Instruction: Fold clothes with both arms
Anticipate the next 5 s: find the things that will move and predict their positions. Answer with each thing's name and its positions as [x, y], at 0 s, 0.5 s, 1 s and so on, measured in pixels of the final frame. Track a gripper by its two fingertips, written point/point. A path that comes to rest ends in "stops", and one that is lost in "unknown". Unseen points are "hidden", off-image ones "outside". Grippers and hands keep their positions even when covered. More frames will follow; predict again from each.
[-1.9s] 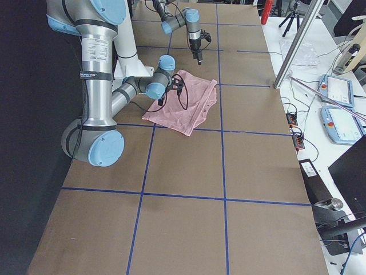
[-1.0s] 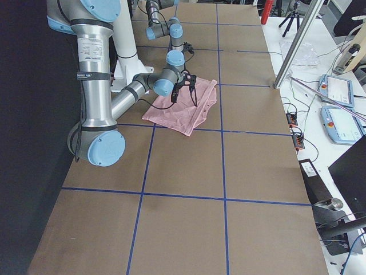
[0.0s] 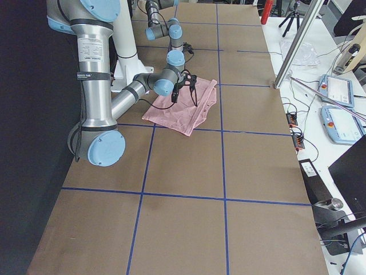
pink shirt: [184, 103] [184, 103] [185, 102] [189, 97] [197, 92] [207, 88] [211, 86] stops
robot's left gripper: [178, 69]/[182, 74] [179, 71]/[181, 73] [182, 71]/[183, 71] [195, 65]/[195, 66] [216, 63]/[216, 63] [235, 66]/[235, 66] [243, 70]/[243, 70] [244, 70]/[244, 70] [236, 62]/[239, 67] [213, 56]/[217, 60] [190, 57]/[195, 62]
robot's right gripper: [179, 89]/[176, 102] [179, 89]/[176, 102] [179, 90]/[176, 102] [179, 89]/[176, 102] [180, 88]/[177, 101] [181, 88]/[178, 101] [181, 88]/[178, 101] [182, 86]/[179, 99] [184, 83]/[181, 97] stops

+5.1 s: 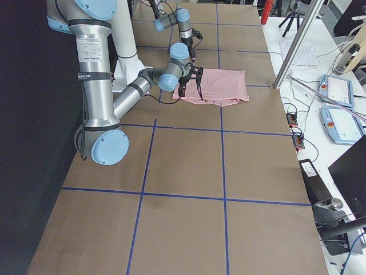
robot's left gripper: [188, 58]/[193, 63] [178, 63]/[183, 68] [176, 64]/[181, 70] [176, 65]/[181, 71] [177, 67]/[180, 71] [178, 69]/[178, 70] [178, 68]/[178, 68] stops
robot's right gripper: [187, 82]/[183, 96] [187, 84]/[184, 97] [187, 84]/[184, 98] [187, 84]/[184, 98] [188, 84]/[184, 98] [188, 84]/[185, 98] [187, 84]/[184, 97] [186, 82]/[181, 93] [187, 84]/[180, 93] [185, 88]/[177, 95] [183, 90]/[176, 97]

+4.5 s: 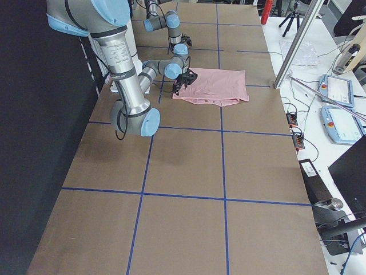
pink shirt: [212, 87] [212, 87] [212, 87] [212, 87] [211, 86] [211, 86] [210, 85] [207, 85] [204, 85] [205, 85] [207, 85]
robot's left gripper: [179, 66]/[179, 66] [179, 66]/[179, 66] [179, 66]/[179, 66] [179, 66]/[179, 66] [179, 66]/[180, 66] [179, 65]/[179, 65] [173, 62]/[173, 62] [163, 57]/[164, 57] [177, 58]/[177, 58] [189, 60]/[189, 60] [214, 62]/[214, 63]
robot's right gripper: [185, 88]/[177, 95] [183, 90]/[176, 97] [183, 91]/[175, 98] [181, 93]/[176, 97] [180, 93]/[180, 93] [181, 88]/[181, 88] [176, 86]/[175, 86] [167, 83]/[167, 83] [179, 86]/[178, 86] [192, 87]/[192, 87] [220, 88]/[219, 89]

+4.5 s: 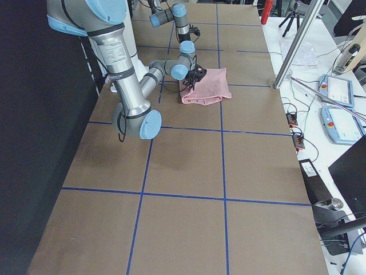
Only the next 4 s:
robot's left gripper: [190, 59]/[190, 60] [214, 62]/[215, 63] [222, 60]/[227, 62] [227, 44]/[232, 48] [232, 13]/[233, 19] outside outside outside outside/[210, 1]
robot's right gripper: [193, 87]/[192, 87] [220, 88]/[220, 89] [239, 90]/[233, 97] [252, 96]/[247, 107] [252, 128]/[253, 142] [238, 160]/[243, 179] [227, 168]/[230, 188] [225, 163]/[228, 183] [216, 171]/[217, 192]

